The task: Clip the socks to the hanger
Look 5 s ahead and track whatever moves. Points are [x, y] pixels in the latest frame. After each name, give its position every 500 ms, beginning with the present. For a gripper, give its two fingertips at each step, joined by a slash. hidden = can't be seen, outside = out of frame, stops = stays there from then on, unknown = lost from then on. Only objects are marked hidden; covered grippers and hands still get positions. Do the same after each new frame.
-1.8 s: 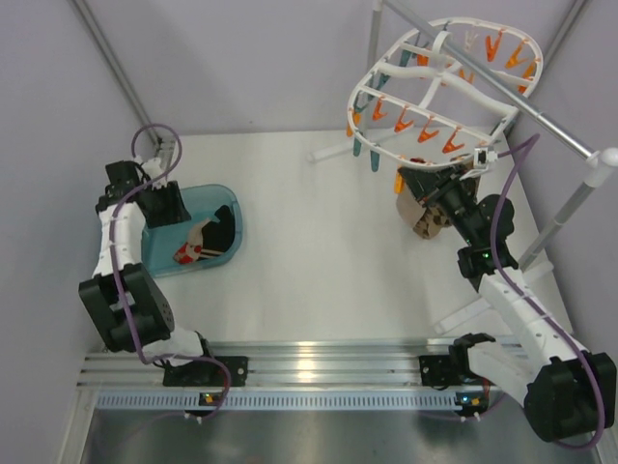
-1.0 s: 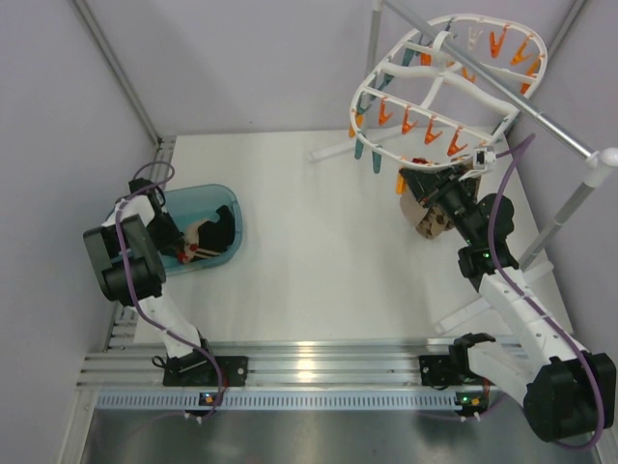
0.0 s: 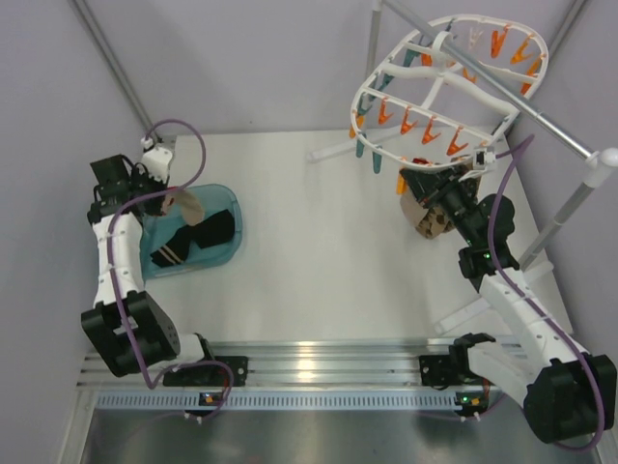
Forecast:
red and beige sock: [184, 204] [205, 224] [219, 231] [217, 234] [216, 237] [215, 239] [214, 239] [214, 240] [213, 228] [194, 208] [136, 205]
robot's left gripper: [163, 198]/[163, 198] [197, 220]/[197, 220] [241, 212]/[240, 219] [226, 198]/[226, 198] [200, 217]/[200, 217] [203, 235]/[205, 252] [197, 245]/[201, 252] [197, 257]/[200, 261] [201, 232]/[201, 232] [189, 198]/[189, 198] [135, 186]/[135, 186]

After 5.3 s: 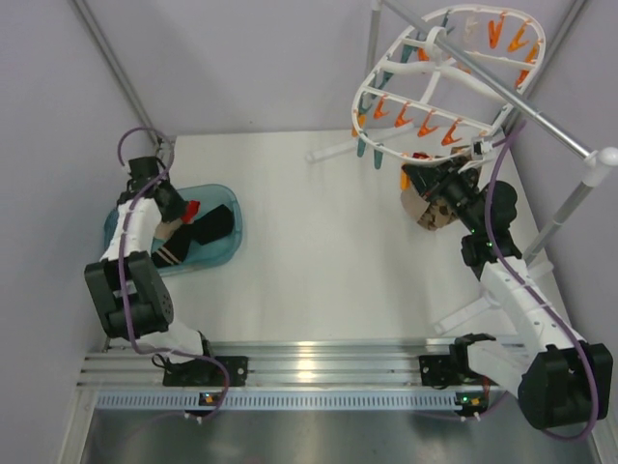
red and beige sock: [176, 220] [187, 221] [187, 221] [186, 221] [187, 218] [192, 202] [244, 170] [332, 195] [377, 205] [383, 204] [387, 205]
robot's left gripper: [183, 212]/[183, 212] [203, 214]/[216, 208] [205, 203]/[214, 213] [204, 215]/[209, 224] [206, 221]/[206, 221] [203, 181]/[203, 181] [252, 150]/[252, 150] [353, 187]/[353, 187] [380, 189]/[380, 189] [387, 187]/[387, 187] [392, 186]/[392, 186]

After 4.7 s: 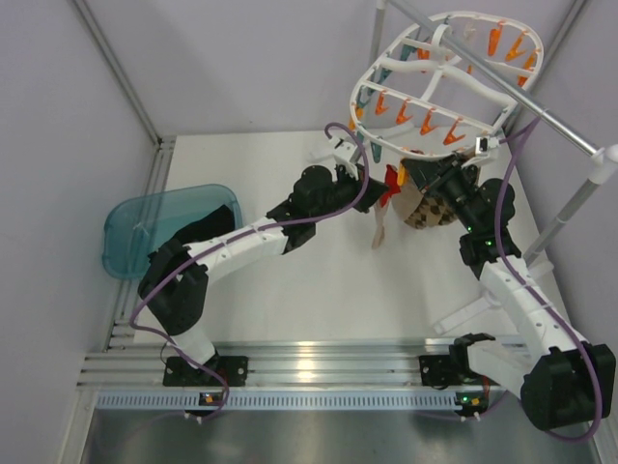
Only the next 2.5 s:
red and beige sock: [384, 204] [389, 205] [391, 204] [386, 194] [383, 193] [372, 191]
white clip hanger with orange and teal pegs: [446, 86] [447, 86] [438, 87] [434, 84] stops
robot's left gripper: [388, 186]/[388, 186] [394, 187]/[394, 187] [396, 185]/[396, 185] [384, 179]/[402, 191] [316, 173]/[343, 183] [255, 209]/[285, 217]
robot's right gripper: [406, 159]/[407, 159] [406, 161]/[407, 161] [403, 161]/[409, 162] [406, 166]/[420, 168] [409, 188]/[438, 184] [409, 224]/[441, 215]

